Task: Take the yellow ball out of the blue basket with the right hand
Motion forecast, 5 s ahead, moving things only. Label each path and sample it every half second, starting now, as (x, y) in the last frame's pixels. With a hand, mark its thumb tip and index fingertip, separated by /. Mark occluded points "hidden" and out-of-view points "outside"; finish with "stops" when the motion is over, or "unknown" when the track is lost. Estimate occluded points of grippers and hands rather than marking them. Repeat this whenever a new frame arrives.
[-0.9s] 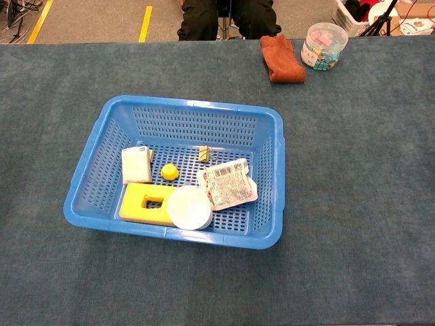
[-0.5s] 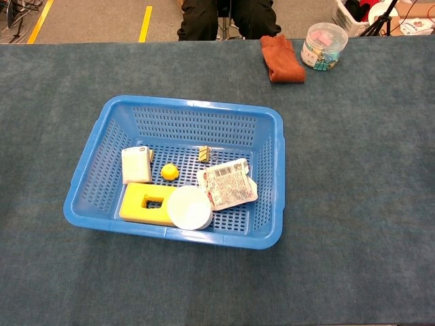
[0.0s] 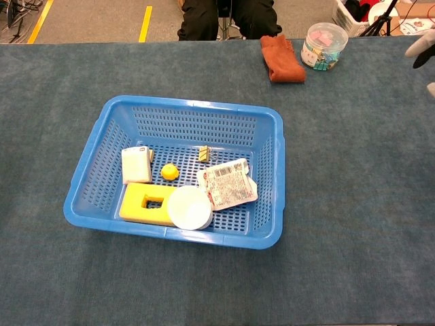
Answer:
small yellow ball: (170, 172) (170, 172) (170, 172) (170, 172) (170, 172) (170, 172) (170, 172) (170, 172) (171, 173) (168, 171) (175, 143)
five-fingered robot hand: (428, 86)/(406, 54) (341, 101)/(313, 66) (275, 128)/(246, 94) (217, 153)/(192, 126) (185, 169)/(167, 150) (177, 174)/(163, 159) (175, 176)/(163, 162) (176, 178)/(163, 165) (178, 180)/(165, 168) (175, 178)/(162, 165) (182, 153)/(168, 137)

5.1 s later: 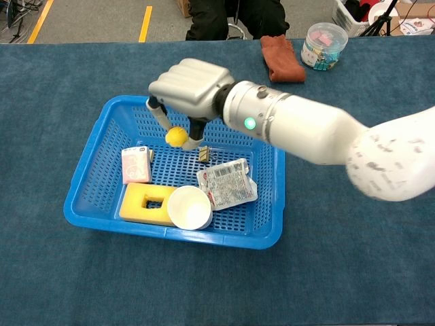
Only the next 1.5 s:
small yellow ball: (177, 137) (298, 96) (347, 123) (338, 145)
five-fingered robot hand: (184, 147)/(170, 130) (302, 109)/(293, 86) (350, 134)/(343, 114) (346, 145)/(319, 92)

